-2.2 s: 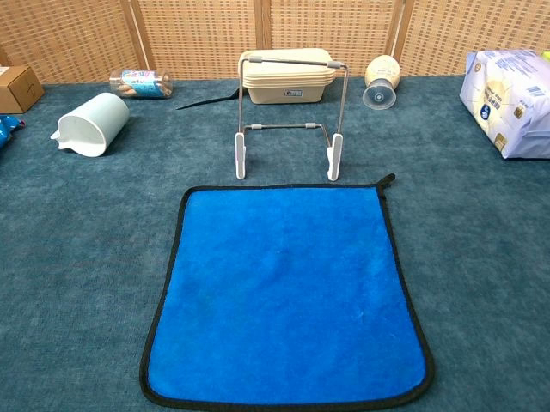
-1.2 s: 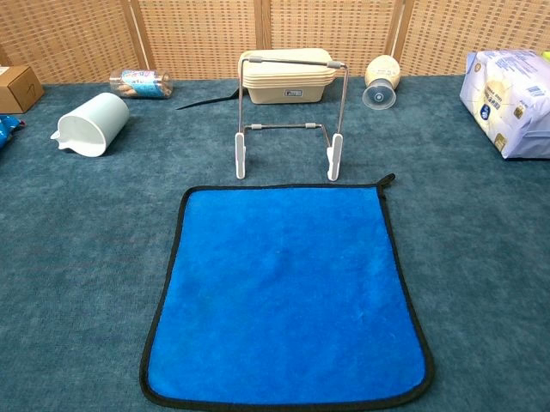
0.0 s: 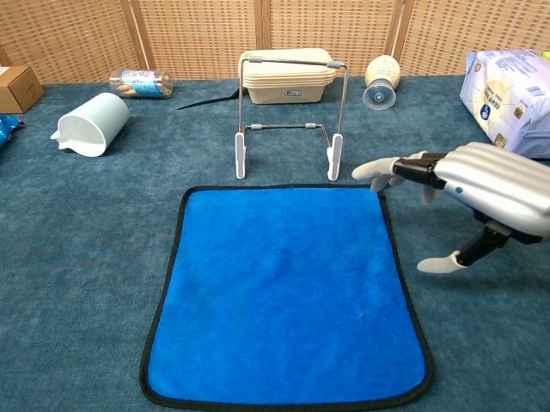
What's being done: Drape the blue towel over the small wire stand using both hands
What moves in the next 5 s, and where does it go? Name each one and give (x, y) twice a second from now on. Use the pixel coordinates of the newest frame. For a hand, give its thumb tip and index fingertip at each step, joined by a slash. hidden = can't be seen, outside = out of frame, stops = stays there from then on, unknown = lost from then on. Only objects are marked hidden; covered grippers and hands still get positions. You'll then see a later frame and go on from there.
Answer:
right robot hand: (420, 266)/(354, 174) (402, 275)/(336, 188) (394, 276)/(329, 193) (398, 270)/(334, 190) (401, 268)/(337, 191) (393, 268)/(327, 192) (373, 260)/(308, 192) (361, 254)/(328, 228) (362, 257)/(354, 246) (363, 259)/(367, 251) (363, 256)/(367, 249)

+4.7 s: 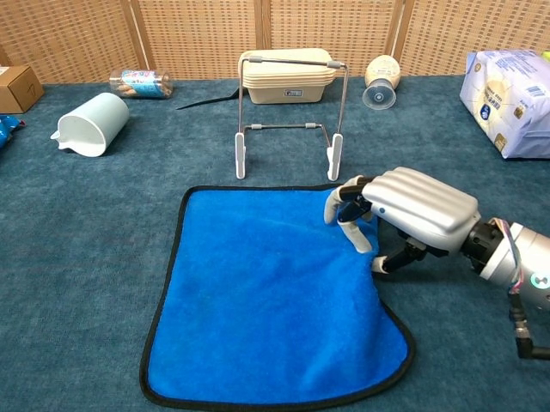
left robot hand: outside (0, 202)/(26, 135) (59, 226)/(100, 161) (105, 261)/(155, 197) (131, 282)/(186, 218) (145, 285)/(199, 223) (160, 285)/(212, 225) (170, 286)/(221, 226) (179, 286)/(228, 227) (191, 280)/(232, 235) (204, 271)/(240, 239)
right robot hand: (363, 259)/(367, 251) (363, 254)/(367, 247) (362, 247)/(366, 240) (364, 248)/(368, 241) (367, 249)/(370, 243) (368, 251)/(373, 244) (371, 250)/(375, 243) (369, 250)/(372, 242) (367, 249)/(370, 242) (367, 247)/(370, 240) (370, 244)/(374, 237)

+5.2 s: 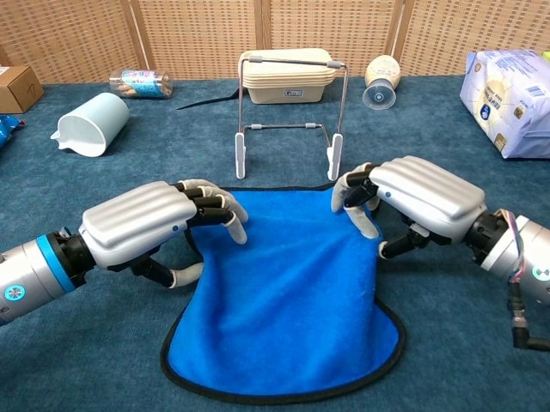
blue towel with black trim: (285, 293) (286, 292) (282, 285) (276, 274) (262, 209) (254, 108) (262, 43) (271, 9) (278, 9) (278, 39) (271, 52)
left robot hand: (208, 268)/(243, 240) (213, 262)/(231, 252) (203, 249)/(214, 246) (188, 232)/(202, 226) (165, 162)/(182, 155) (149, 52)/(166, 42) (156, 6)/(172, 4) outside outside (194, 0)/(211, 0) (191, 2)/(209, 1)
right robot hand: (370, 243)/(375, 236) (371, 243)/(376, 236) (370, 235)/(380, 228) (367, 223)/(386, 215) (365, 162)/(390, 152) (368, 54)/(398, 41) (362, 6)/(385, 4) outside outside (354, 0)/(376, 0) (348, 8)/(371, 2)

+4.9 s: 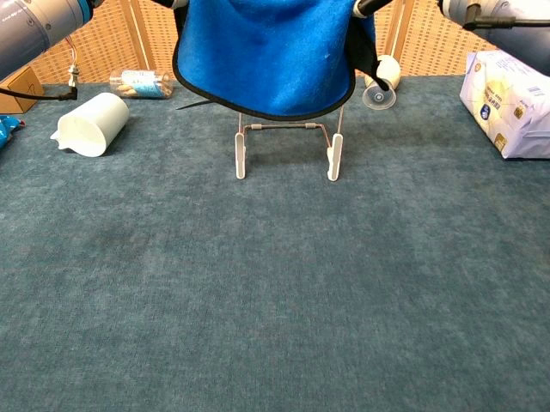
blue towel with black trim: (272, 49) (270, 64) (273, 70) (283, 69) (289, 68) (287, 69) (284, 78) (281, 89) (278, 96) (280, 107) (286, 112)
left robot hand: (191, 0)/(209, 0) (192, 10)/(209, 4) (196, 20)/(211, 13) (207, 21)/(222, 14) (214, 21)/(230, 13) (213, 16)/(227, 8) (211, 24)/(219, 10) (206, 32)/(206, 10) (198, 38)/(173, 2) (195, 55)/(173, 0) (184, 64)/(169, 3)
right robot hand: (348, 4)/(370, 0) (347, 21)/(372, 10) (350, 28)/(375, 17) (360, 26)/(384, 14) (364, 25)/(389, 13) (363, 29)/(387, 17) (361, 42)/(375, 29) (360, 60)/(362, 34) (361, 72)/(342, 24) (361, 79)/(340, 24) (364, 83)/(342, 23)

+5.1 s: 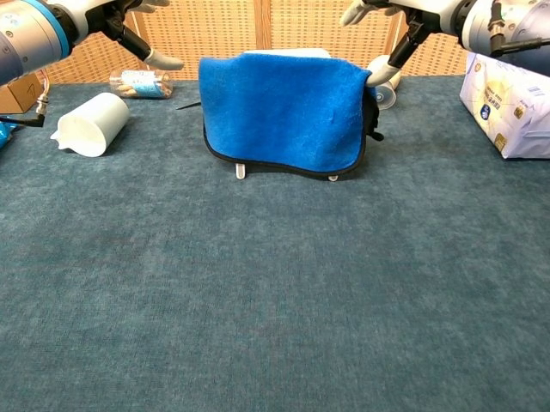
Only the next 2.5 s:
left robot hand: (181, 65)/(168, 3) (166, 56)/(152, 2) (119, 44)/(103, 0) outside outside outside
right robot hand: (365, 83)/(343, 23) (381, 82)/(356, 19) (420, 63)/(398, 6) outside outside outside

